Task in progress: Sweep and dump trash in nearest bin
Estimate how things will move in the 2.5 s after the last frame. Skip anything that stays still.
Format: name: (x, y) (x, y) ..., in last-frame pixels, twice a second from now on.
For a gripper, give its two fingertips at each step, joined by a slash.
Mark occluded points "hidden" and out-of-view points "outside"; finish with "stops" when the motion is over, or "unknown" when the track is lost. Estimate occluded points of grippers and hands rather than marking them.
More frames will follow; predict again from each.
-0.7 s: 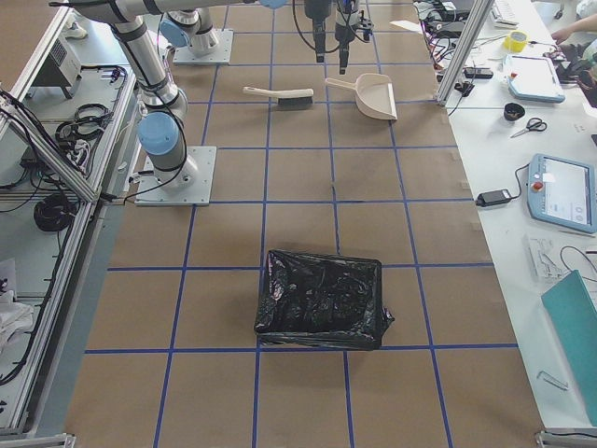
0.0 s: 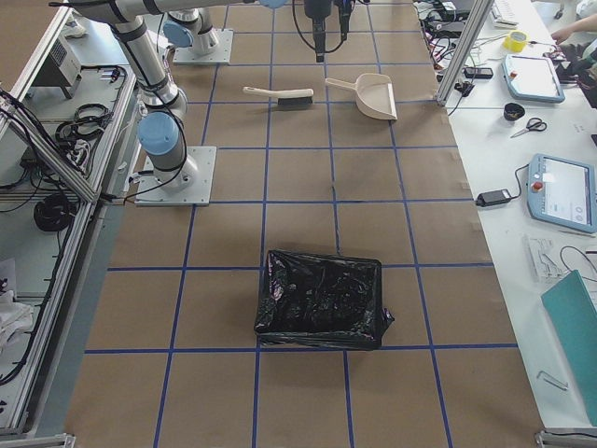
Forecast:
robot's left gripper: (341, 27)/(342, 41) (332, 5)/(332, 20) outside outside outside outside

